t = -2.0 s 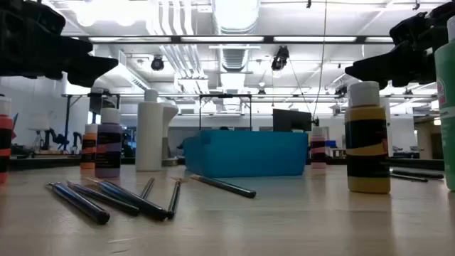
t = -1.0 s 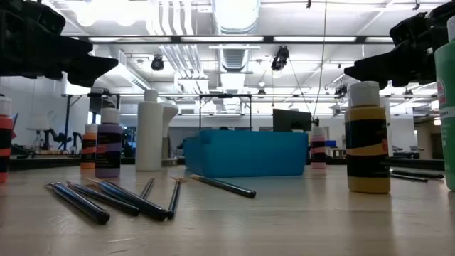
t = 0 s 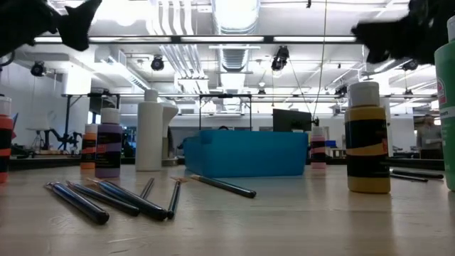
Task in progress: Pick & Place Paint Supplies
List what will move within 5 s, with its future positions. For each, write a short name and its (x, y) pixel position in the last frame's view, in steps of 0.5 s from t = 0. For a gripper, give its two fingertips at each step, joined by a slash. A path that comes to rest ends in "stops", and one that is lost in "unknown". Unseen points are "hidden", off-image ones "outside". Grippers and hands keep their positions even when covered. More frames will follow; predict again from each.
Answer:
robot's left gripper: (107, 2)/outside outside (107, 4)/outside outside outside outside outside outside (109, 3)/outside (110, 6)/outside (110, 6)/outside
robot's right gripper: (356, 24)/(351, 28) outside (336, 13)/(334, 16) (334, 60)/(334, 61) (367, 79)/(367, 79) (369, 104)/(369, 104) (363, 111)/(363, 111) (362, 113)/(370, 116) (367, 131)/(377, 132) (371, 157)/(381, 155) (367, 169)/(377, 169)

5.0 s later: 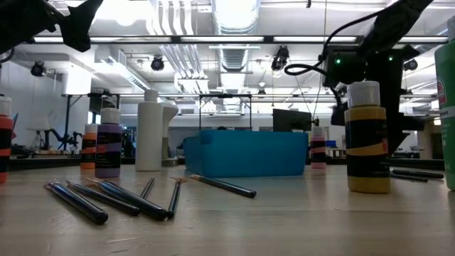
thick black paintbrush: (405, 173) (405, 173) (391, 140) (376, 108) (362, 70) (368, 36) hidden hidden hidden hidden hidden
robot's left gripper: (110, 6)/outside (110, 6)/outside (111, 7)/outside (111, 7)/outside (113, 12)/outside (114, 13)/outside (114, 14)/outside (114, 15)/outside (115, 18)/outside (116, 21)/outside (116, 21)/outside
robot's right gripper: (367, 169)/(377, 169) (370, 175)/(376, 174) (371, 173)/(371, 173) (350, 133)/(350, 133) (334, 53)/(334, 53) outside outside outside outside outside outside

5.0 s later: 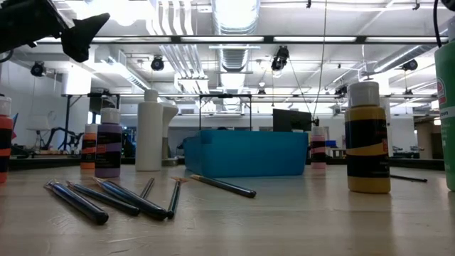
robot's right gripper: outside outside outside outside outside outside outside (357, 19)/(358, 27) (340, 78)/(346, 83) (337, 106)/(341, 107) (341, 120)/(347, 121)

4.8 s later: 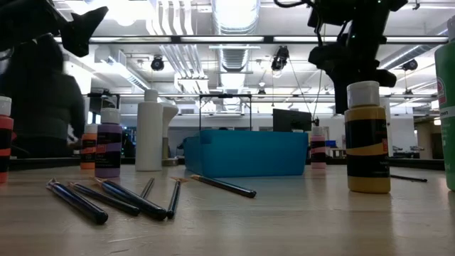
thin black paintbrush: (393, 176) (393, 176) (393, 176) (393, 176) (393, 176) (393, 176) (400, 174) hidden (335, 75) (369, 48) hidden
robot's right gripper: (339, 115)/(343, 116) (344, 129)/(353, 131) (346, 151)/(353, 150) (350, 163)/(359, 163) (347, 171)/(356, 171) (351, 173)/(355, 173) (352, 174)/(352, 174) (344, 160)/(344, 160) (316, 91)/(316, 91) (336, 10)/(336, 10) outside

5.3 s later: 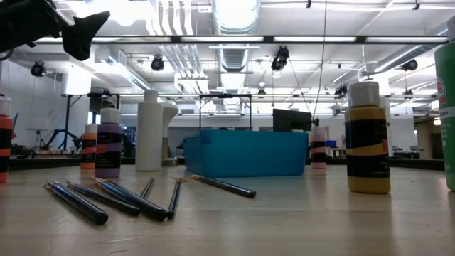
robot's left gripper: (116, 20)/outside (116, 21)/outside (116, 21)/outside (116, 21)/outside (117, 23)/outside (117, 23)/outside (117, 24)/outside (117, 24)/outside (117, 24)/outside (117, 25)/outside (119, 32)/(104, 3)

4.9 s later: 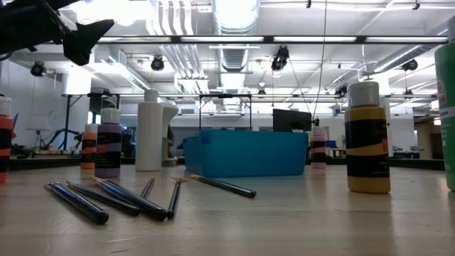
robot's left gripper: (119, 30)/(104, 0) (120, 36)/(107, 9) (120, 43)/(114, 21) (121, 45)/(115, 24) (121, 49)/(115, 28) stops

